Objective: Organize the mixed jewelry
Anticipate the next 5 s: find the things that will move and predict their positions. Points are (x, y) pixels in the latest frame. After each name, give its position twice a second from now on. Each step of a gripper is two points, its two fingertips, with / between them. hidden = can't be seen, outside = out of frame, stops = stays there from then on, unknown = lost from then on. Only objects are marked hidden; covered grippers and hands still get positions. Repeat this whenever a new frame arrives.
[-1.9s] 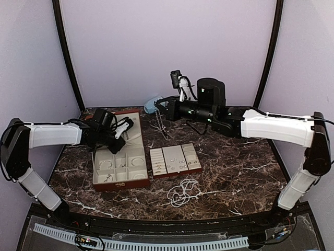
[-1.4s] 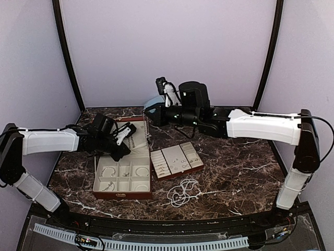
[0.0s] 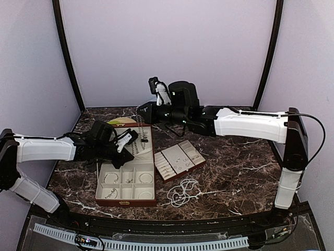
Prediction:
brown jewelry box: (126, 165) (127, 167) (127, 170) (126, 171) (126, 173) (126, 173) (126, 174) stops
chain necklace with black pendant: (141, 129) (142, 134) (143, 139) (143, 141) (143, 144) (143, 151) (142, 155) (141, 151) (140, 148) (141, 151) (141, 154)
robot's left gripper: (133, 158)/(133, 158) (134, 159)/(134, 159) (136, 161)/(136, 162) (133, 163)/(134, 163) (134, 163)/(134, 163) (134, 163)/(134, 164) (135, 164)/(135, 165) (135, 167)/(135, 167) stops
robot's right gripper: (137, 110)/(137, 110) (139, 117)/(139, 117) (139, 120)/(139, 120) (140, 122)/(140, 122) (139, 123)/(139, 123) (137, 129)/(137, 129) (138, 135)/(138, 135) (137, 133)/(137, 133) (136, 127)/(136, 127) (137, 132)/(138, 132) (137, 139)/(137, 139)

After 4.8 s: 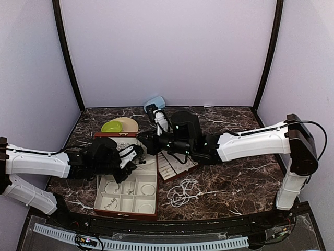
chain necklace with black pendant: (141, 153) (142, 155) (142, 157) (142, 159) (141, 161) (141, 162) (141, 166) stops
robot's right gripper: (137, 136)/(137, 136) (138, 142)/(138, 142) (142, 145)/(142, 144) (141, 149)/(141, 149) (141, 156)/(141, 156) (140, 156)/(140, 156) (140, 161)/(141, 161) (143, 160)/(143, 160) (145, 160)/(145, 160) (145, 164)/(145, 164) (143, 164)/(143, 164)

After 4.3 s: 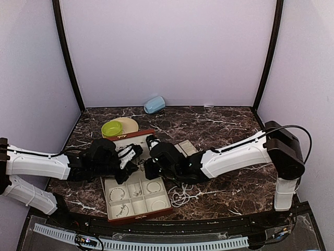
chain necklace with black pendant: (142, 167) (142, 167) (142, 168) (142, 167) (142, 167) (143, 166) (143, 166) (141, 165) (142, 164) (145, 161) (146, 156)
robot's right gripper: (146, 163)/(146, 163) (144, 165)/(144, 165) (141, 163)/(142, 163) (142, 163)/(143, 163) (144, 163)/(144, 162) (144, 162)/(145, 162) (144, 162)/(144, 162) (141, 161)/(141, 161) (144, 161)/(145, 161) (147, 152)/(147, 152) (146, 141)/(146, 140)

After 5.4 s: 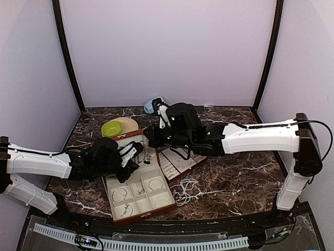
chain necklace with black pendant: (146, 152) (146, 153) (143, 142) (142, 146) (141, 146) (141, 147) (141, 147) (141, 147) (140, 148) (140, 148) (137, 147)
robot's left gripper: (138, 166)/(138, 166) (138, 166)/(138, 166) (139, 167)/(139, 167) (139, 159)/(142, 164) (136, 156)/(140, 162) (124, 153)/(131, 158) (121, 158)/(128, 163) (117, 160)/(125, 166) (119, 164)/(125, 169) (122, 167)/(123, 168) (122, 169)/(123, 169)
robot's right gripper: (144, 132)/(145, 132) (143, 134)/(143, 134) (139, 123)/(140, 123) (139, 127)/(139, 127) (139, 130)/(139, 130) (138, 130)/(138, 130) (137, 130)/(137, 130) (137, 130)/(137, 130) (135, 130)/(135, 130) (134, 131)/(135, 131) (132, 130)/(132, 130)

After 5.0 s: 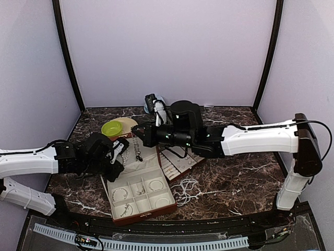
chain necklace with black pendant: (137, 147) (136, 146) (133, 146) (136, 145) (141, 143) (142, 144) (145, 146) (146, 150) (147, 153) (148, 155) (148, 156)
robot's left gripper: (123, 169)/(123, 169) (120, 168)/(122, 169) (116, 164)/(123, 169) (119, 139)/(129, 145) (128, 129)/(137, 132) (136, 132)/(137, 132) (136, 132)/(137, 132) (140, 131)/(140, 131) (141, 132)/(142, 132) (142, 141)/(143, 141) (139, 140)/(140, 140)
robot's right gripper: (132, 130)/(132, 130) (129, 129)/(129, 129) (128, 126)/(128, 126) (132, 124)/(132, 124) (134, 125)/(134, 125) (135, 123)/(135, 123) (142, 125)/(142, 125) (145, 131)/(145, 131) (144, 136)/(145, 136) (145, 140)/(146, 140) (145, 138)/(145, 138)

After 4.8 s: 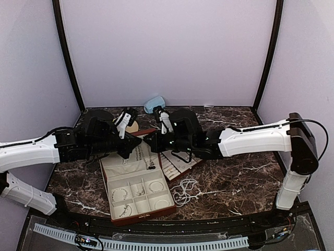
brown jewelry box: (134, 177) (134, 177) (134, 177) (134, 177) (134, 177) (134, 177) (134, 177) (135, 175) (136, 167) (138, 160) (138, 160)
beige ring and earring tray: (181, 160) (181, 160) (181, 160) (181, 160) (181, 160) (181, 160) (181, 160) (181, 160) (184, 158) (187, 155) (187, 155)
chain necklace with black pendant: (148, 156) (148, 157) (148, 157) (148, 157) (148, 158) (148, 158) (148, 157) (148, 156) (151, 149) (153, 144) (152, 143)
robot's left gripper: (140, 140)/(140, 140) (140, 141)/(140, 141) (141, 141)/(141, 141) (141, 141)/(141, 141) (140, 140)/(144, 142) (130, 130)/(138, 134) (103, 112)/(112, 112) (91, 109)/(101, 108) (93, 110)/(104, 111) (93, 116)/(104, 117) (96, 127)/(109, 128)
robot's right gripper: (145, 138)/(145, 138) (146, 139)/(146, 139) (146, 139)/(146, 139) (148, 143)/(148, 143) (147, 145)/(149, 145) (145, 145)/(153, 144) (153, 143)/(161, 141) (156, 142)/(158, 142) (161, 137)/(163, 136) (160, 133)/(163, 132) (162, 123)/(178, 122)

